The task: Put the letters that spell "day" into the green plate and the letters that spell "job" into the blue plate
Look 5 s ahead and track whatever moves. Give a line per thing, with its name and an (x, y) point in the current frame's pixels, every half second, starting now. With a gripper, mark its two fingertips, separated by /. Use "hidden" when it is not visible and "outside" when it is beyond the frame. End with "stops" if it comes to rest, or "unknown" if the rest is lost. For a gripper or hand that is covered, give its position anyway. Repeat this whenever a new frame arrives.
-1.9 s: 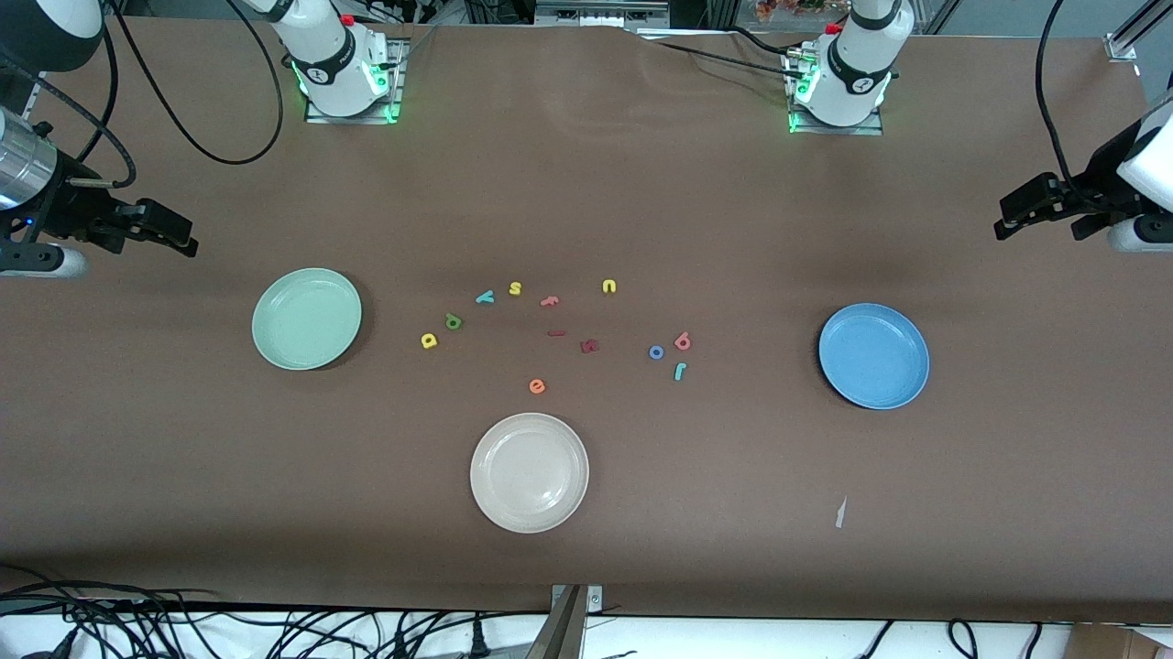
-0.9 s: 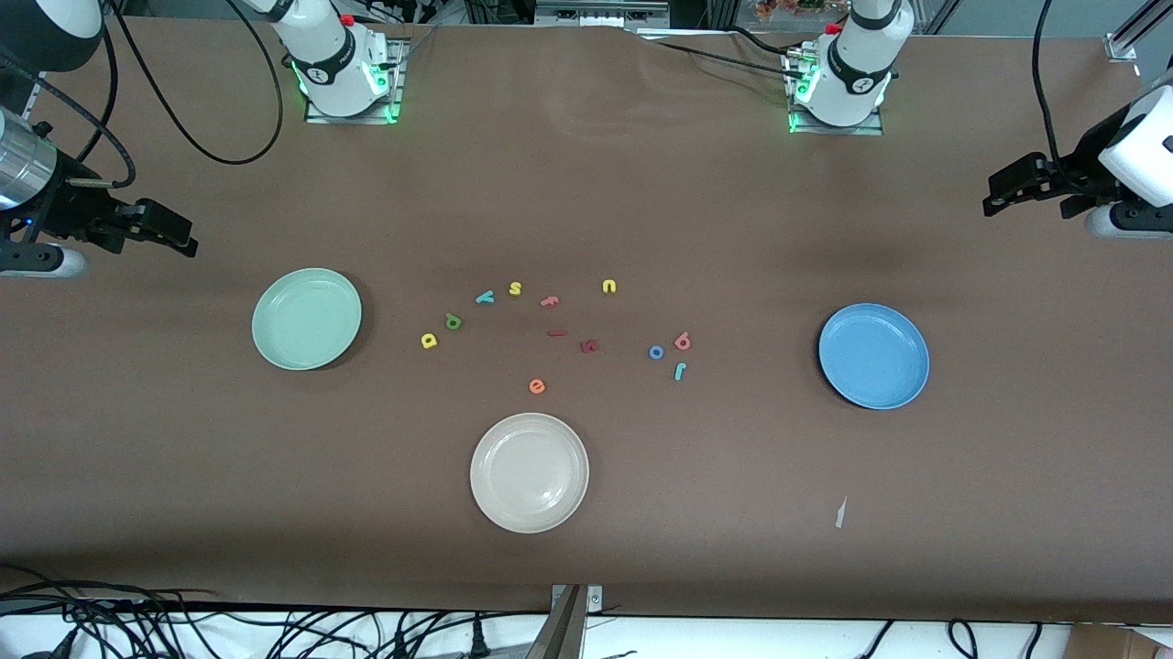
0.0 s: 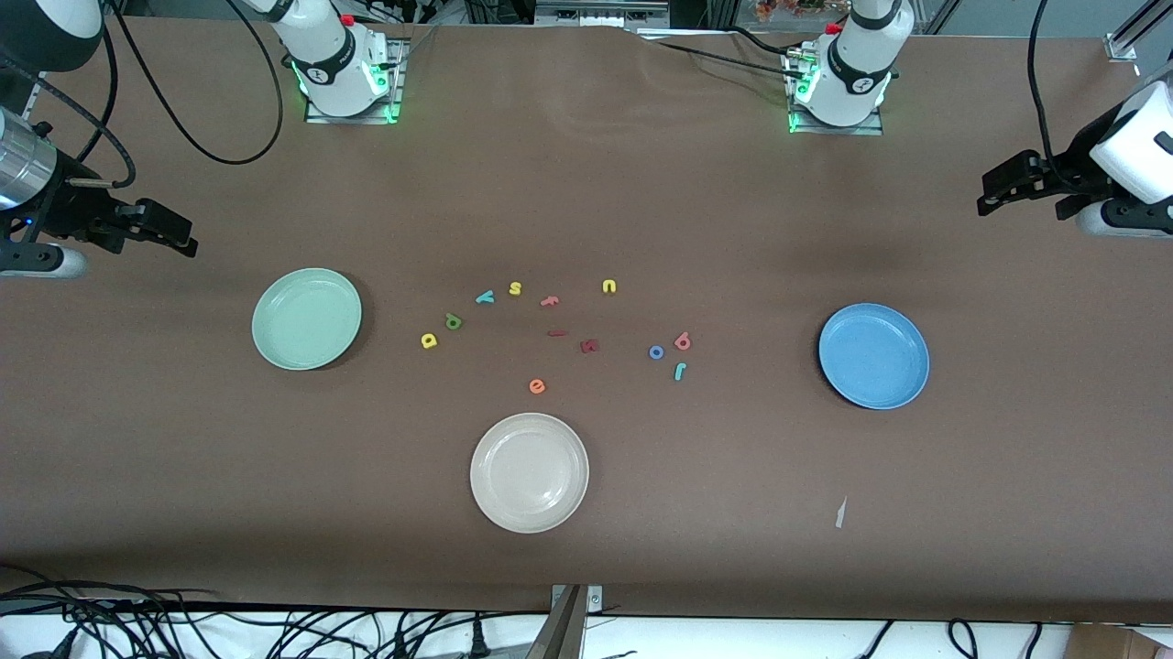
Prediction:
robot's right gripper: (126, 248)/(193, 251) (126, 248)/(193, 251) (125, 248)/(192, 251) (125, 248)/(192, 251) (126, 248)/(192, 251) (126, 247)/(192, 250) (128, 247)/(195, 250) (128, 247)/(195, 250) (128, 247)/(195, 250) (177, 270)/(240, 272) (288, 302)/(345, 312)

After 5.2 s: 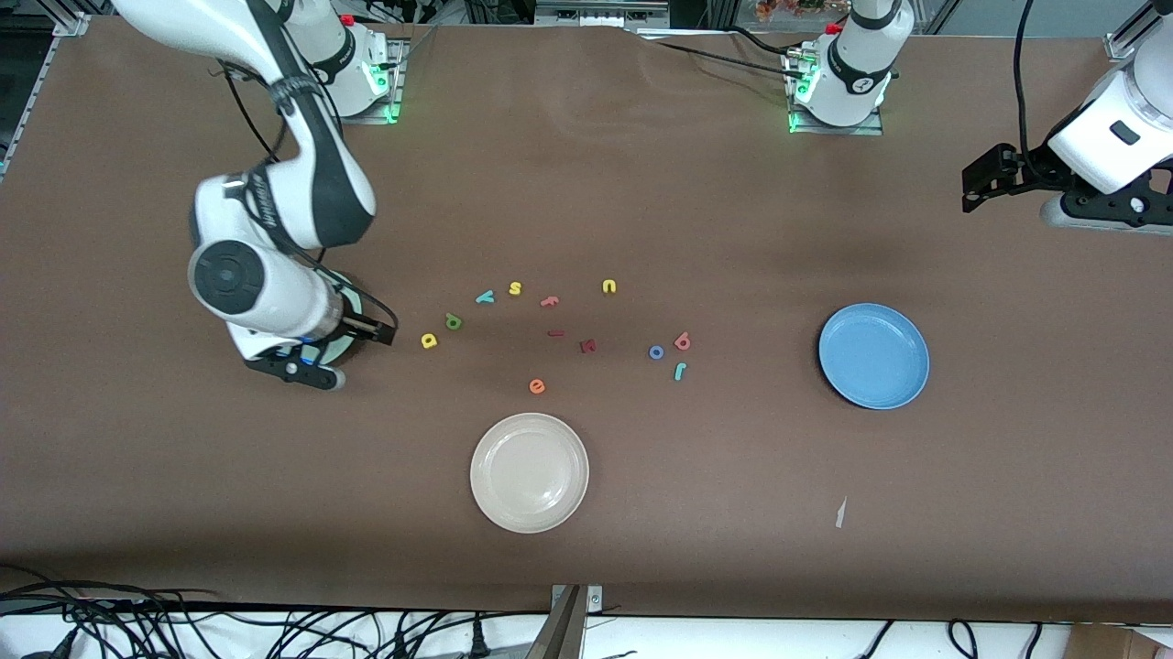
yellow letter a: (429, 341) (429, 341) (428, 341) (428, 341) (427, 341) hidden hidden hidden hidden hidden (319, 295)
robot's left gripper: (967, 205)/(1045, 211) (969, 205)/(1047, 211) (971, 205)/(1049, 211) (969, 202)/(1045, 208) (951, 204)/(1024, 213) (835, 270)/(899, 287) (738, 309)/(792, 330) (680, 327)/(728, 348) (667, 344)/(712, 366) (670, 336)/(712, 357) (666, 329)/(705, 348)
robot's right gripper: (331, 320)/(381, 335) (407, 312)/(445, 335) (413, 318)/(444, 343) (417, 322)/(443, 345) (426, 333)/(437, 342) (406, 337)/(416, 346) (317, 318)/(330, 326) (297, 289)/(319, 302) (316, 291)/(360, 312) (400, 305)/(441, 329) (441, 303)/(472, 329)

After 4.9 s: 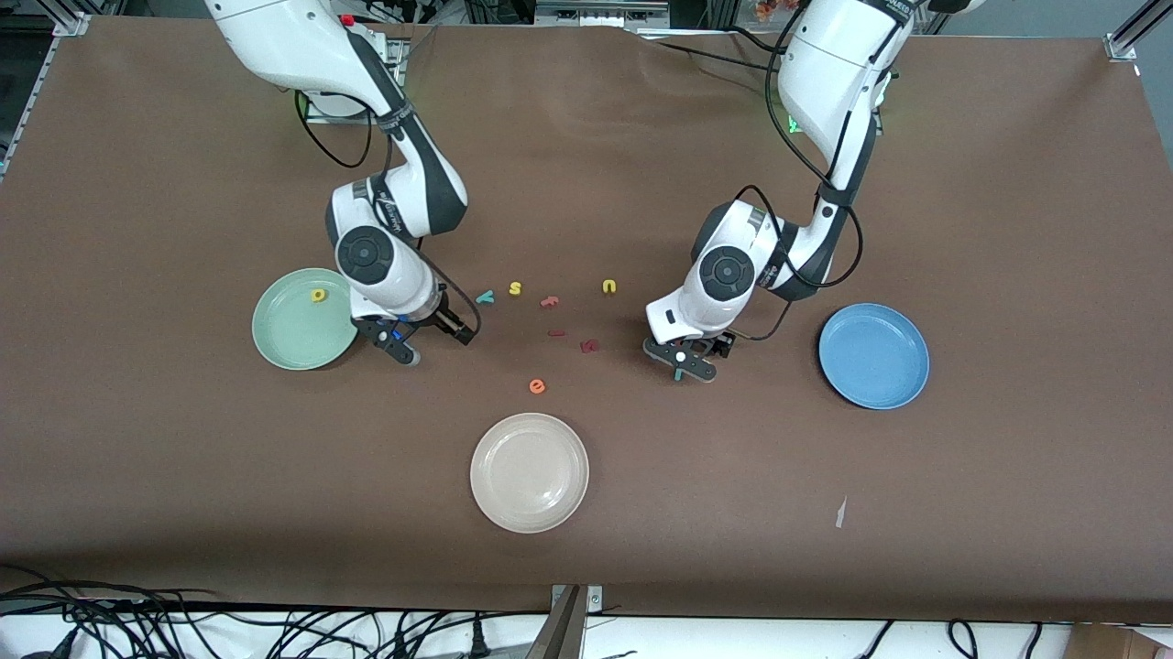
green letter d: hidden (453, 322) hidden hidden hidden (328, 331) stops
robot's left gripper: (664, 328)/(706, 349) (675, 337)/(696, 348) (692, 355)/(706, 360) (821, 356)/(836, 361) (865, 333)/(887, 341) (807, 337)/(845, 354) (690, 352)/(725, 371) (660, 360)/(692, 376) (660, 360)/(686, 374) (668, 369)/(676, 373) (685, 380)/(692, 383)
robot's right gripper: (431, 308)/(464, 334) (444, 305)/(473, 328) (449, 314)/(467, 329) (440, 319)/(453, 330) (346, 316)/(363, 324) (314, 311)/(342, 323) (353, 303)/(395, 325) (438, 283)/(470, 314) (476, 282)/(501, 311) (482, 292)/(495, 307) (484, 297)/(492, 306)

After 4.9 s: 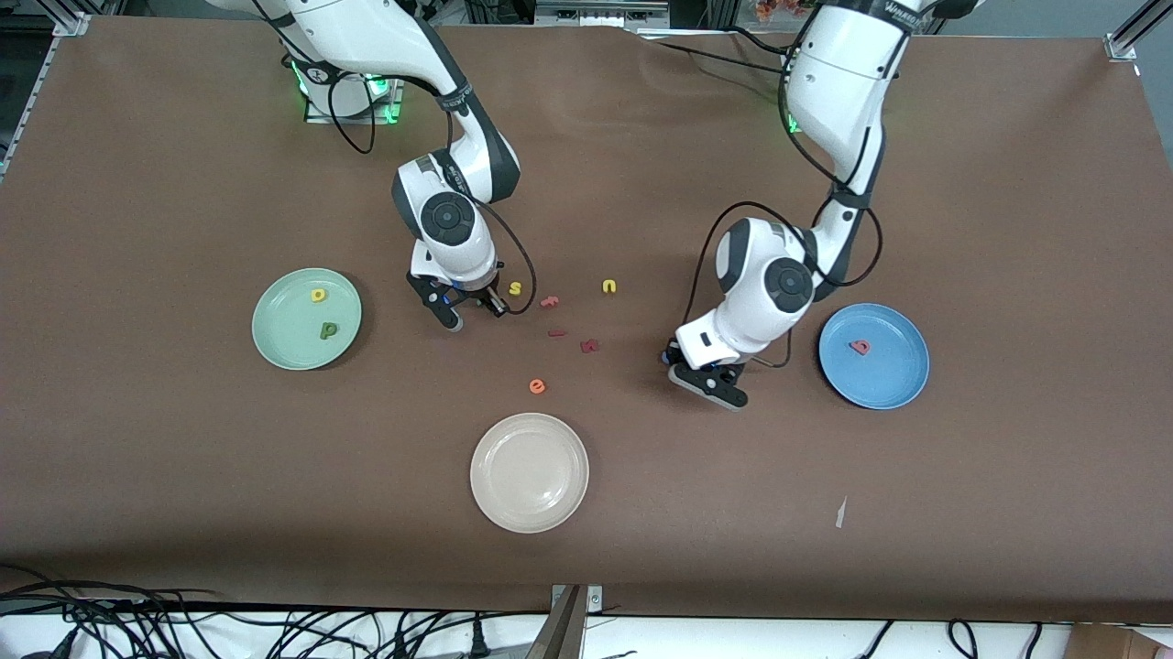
robot's left gripper: (677, 377)/(684, 380) (790, 369)/(798, 372) (863, 345)/(877, 353) (781, 340)/(809, 358) (669, 335)/(699, 349) (662, 351)/(690, 364) (653, 348)/(683, 362) (655, 347)/(686, 361) (664, 353)/(677, 359) (732, 377)/(746, 382) (875, 366)/(890, 371)
robot's right gripper: (485, 296)/(492, 305) (429, 310)/(438, 318) (320, 323)/(332, 328) (266, 320)/(288, 327) (245, 331)/(300, 342) (229, 328)/(294, 334) (167, 290)/(239, 290) (127, 243)/(195, 248) stops

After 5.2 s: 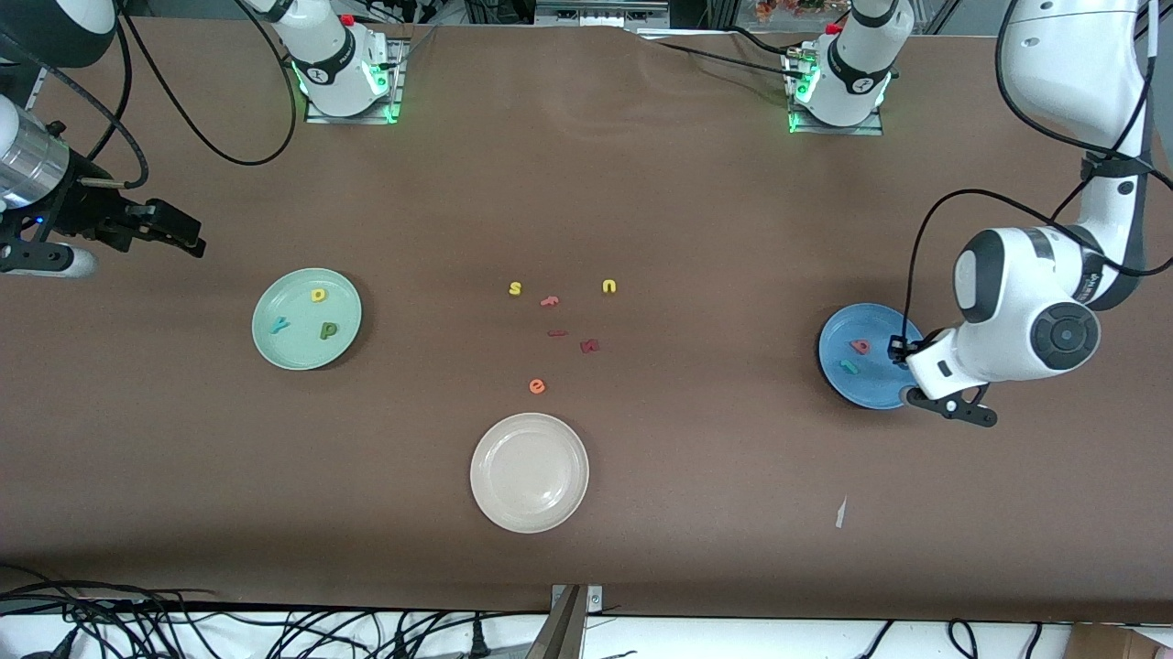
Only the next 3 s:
robot's left gripper: (897, 357)/(914, 362) (899, 337)/(951, 353) (961, 300)/(1028, 317) (991, 213)/(1063, 233) (971, 211)/(1046, 227) (964, 232)/(1043, 249) (963, 232)/(1042, 245)

